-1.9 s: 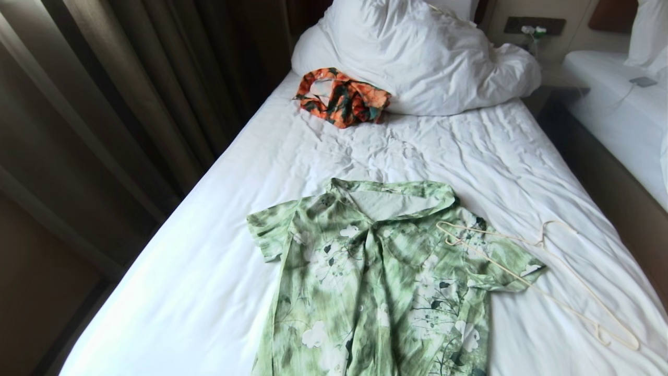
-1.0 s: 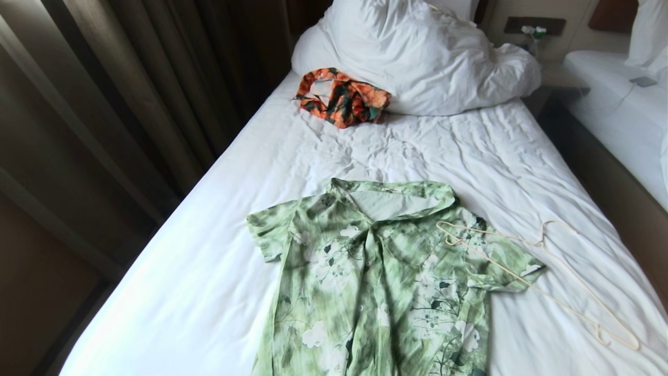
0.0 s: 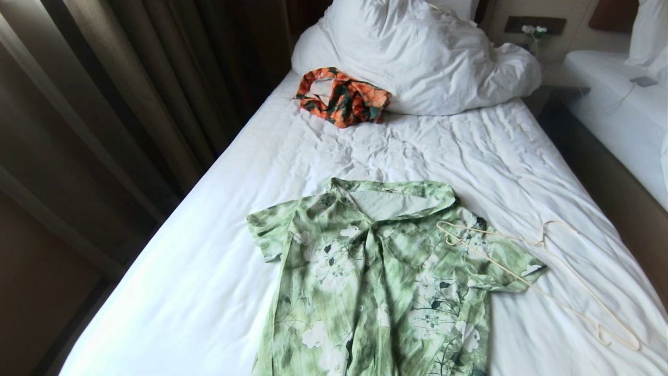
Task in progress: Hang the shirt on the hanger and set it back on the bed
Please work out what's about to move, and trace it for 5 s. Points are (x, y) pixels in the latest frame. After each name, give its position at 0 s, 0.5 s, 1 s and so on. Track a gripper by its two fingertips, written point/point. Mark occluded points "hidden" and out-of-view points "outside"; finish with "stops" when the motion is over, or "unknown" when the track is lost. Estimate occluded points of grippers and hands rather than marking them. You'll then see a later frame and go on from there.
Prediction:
cream wire hanger: (543, 274) (543, 274) (543, 274) (543, 274) (543, 274) (543, 274) (542, 274) (541, 275) (539, 276) (548, 268) (557, 260)
robot's right gripper: outside (589, 257)/(590, 257) (586, 260)/(586, 261) (611, 282)/(611, 283) (599, 261)/(605, 273) (571, 270)/(576, 285) (552, 274)/(557, 288) (548, 275)/(553, 290) (549, 282)/(552, 288) (559, 280)/(559, 280) (572, 268)/(573, 268)

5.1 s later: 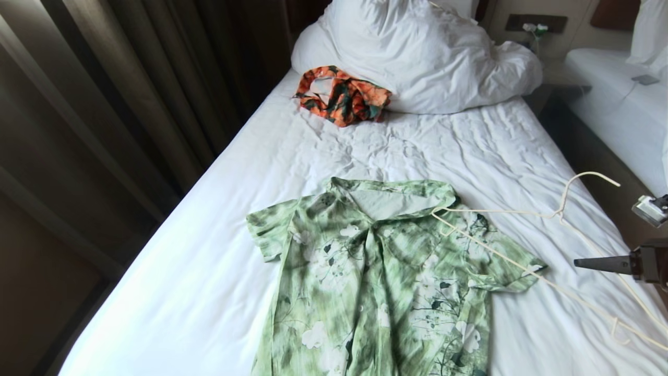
cream wire hanger: (558, 259) (558, 253) (544, 239) (517, 232) (519, 216) (534, 206) (539, 203) (555, 200) (568, 198) (575, 184) (574, 195)
robot's left gripper: outside outside outside outside outside outside (166, 298)/(166, 298) (300, 238)/(301, 238) (347, 214)/(347, 214) (346, 207)/(355, 206) (340, 205)/(364, 202)
robot's right gripper: (574, 266)/(574, 266) (579, 266)/(579, 265) (574, 260)/(573, 258) (548, 261)/(547, 258) (545, 239)/(545, 237) (560, 230)/(559, 228) (562, 227)/(562, 225) (579, 220)/(578, 218) (591, 223)/(591, 221) (596, 219)/(596, 217) (594, 224)/(594, 223)

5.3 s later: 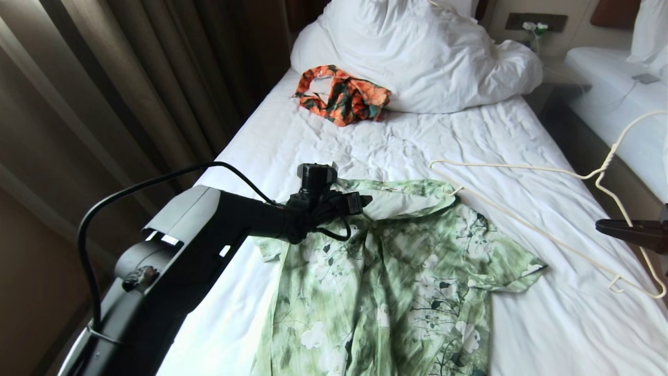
cream wire hanger: (571, 207) (568, 207) (563, 210) (543, 220) (523, 224) (504, 227) (485, 229) (495, 237) (510, 246) (512, 252) (499, 247)
robot's left gripper: (344, 203)/(371, 199) (352, 202)/(367, 200) (352, 192)/(352, 191) (362, 195)/(363, 195) (380, 210)/(381, 210) (381, 209)/(382, 209) (384, 204)/(385, 204) (372, 196)/(373, 196) (351, 197)/(352, 197) (363, 188)/(364, 188) (408, 188)/(409, 188)
robot's right gripper: (594, 227)/(594, 225) (593, 228)/(593, 226) (587, 231)/(587, 229) (567, 242)/(566, 240) (554, 244)/(554, 242) (528, 240)/(528, 238) (515, 246)/(514, 245) (522, 266)/(521, 264) (539, 270)/(539, 268) (542, 277)/(542, 275) (526, 276)/(526, 274)

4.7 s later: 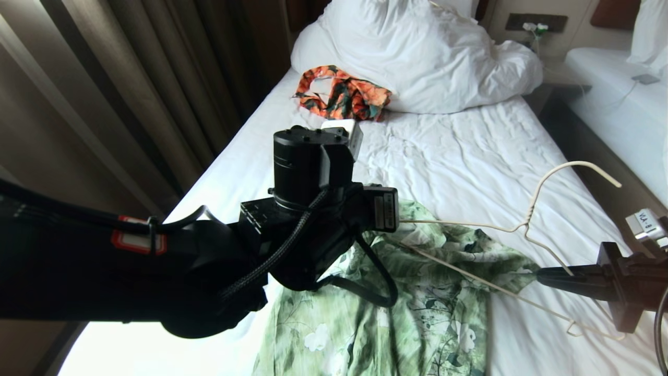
green floral shirt: (388, 285) (392, 286) (398, 286) (408, 286) (414, 288) (411, 293) stops
cream wire hanger: (508, 253) (491, 242) (473, 232) (457, 239) (445, 245) (438, 252) (438, 253) (437, 254) (441, 250) (449, 243) (448, 241)
robot's left gripper: (377, 189)/(378, 189) (445, 201)/(447, 201) (477, 220)/(478, 221) (541, 267)/(543, 268) (573, 286)/(575, 287) (556, 295)/(558, 296) (535, 311)/(537, 313) (492, 269)/(547, 302) (414, 294)/(468, 338) (357, 264)/(358, 265) (317, 211)/(325, 217)
robot's right gripper: (536, 278)/(535, 276) (521, 266)/(520, 264) (503, 255)/(503, 252) (487, 256)/(487, 254) (477, 257)/(476, 254) (474, 266)/(473, 264) (472, 262)/(471, 259) (473, 269)/(472, 266) (481, 262)/(480, 260) (492, 251)/(491, 248) (484, 247)/(483, 245)

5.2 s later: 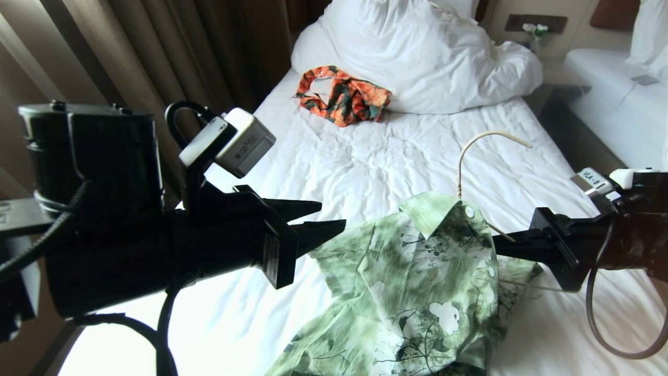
green floral shirt: (405, 292) (405, 293) (406, 294) (406, 294) (405, 295) (404, 298) (401, 297) (394, 294) (385, 293) (373, 290) (367, 287)
cream wire hanger: (447, 241) (448, 242) (450, 242) (450, 243) (448, 248) (447, 252) (439, 254) (418, 242) (393, 228) (374, 219) (368, 212)
robot's left gripper: (320, 209)/(342, 227) (354, 189)/(394, 222) (376, 195)/(421, 231) (395, 210)/(444, 253) (412, 219)/(448, 252) (427, 234)/(432, 239) (422, 232)/(427, 236) (414, 223)/(418, 226) (398, 213)/(402, 215) (379, 207)/(382, 209) (372, 198)/(376, 200)
robot's right gripper: (483, 247)/(482, 245) (485, 250)/(484, 248) (488, 255)/(487, 252) (487, 255)/(486, 252) (487, 255)/(486, 252) (487, 253)/(486, 251) (494, 270)/(484, 249) (543, 263)/(509, 224) (585, 182)/(561, 175) (564, 203)/(577, 207) (538, 275)/(539, 275)

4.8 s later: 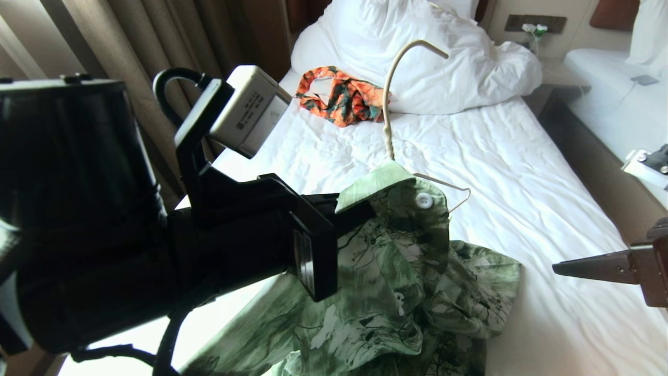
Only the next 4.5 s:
green floral shirt: (369, 288) (365, 285) (360, 283) (355, 280) (351, 278) (346, 276) (350, 269) (364, 287) (375, 286) (383, 267)
cream wire hanger: (369, 214) (366, 209) (362, 205) (357, 202) (350, 199) (337, 197) (342, 184) (361, 229) (356, 248) (351, 227)
robot's left gripper: (375, 201)/(379, 204) (371, 197)/(374, 199) (367, 194)/(371, 196) (363, 190)/(367, 192) (359, 188)/(363, 190) (345, 184)/(348, 185) (355, 173)/(359, 174) (370, 221)/(373, 223) (362, 243)/(366, 245) (353, 215)/(357, 217)
robot's right gripper: (553, 269)/(560, 266) (511, 275)/(511, 274) (461, 279)/(476, 268) (430, 279)/(453, 255) (415, 283)/(432, 264) (438, 256)/(439, 255) (455, 231)/(456, 230) (460, 214)/(461, 214) (469, 217)/(470, 217) (484, 193)/(485, 193)

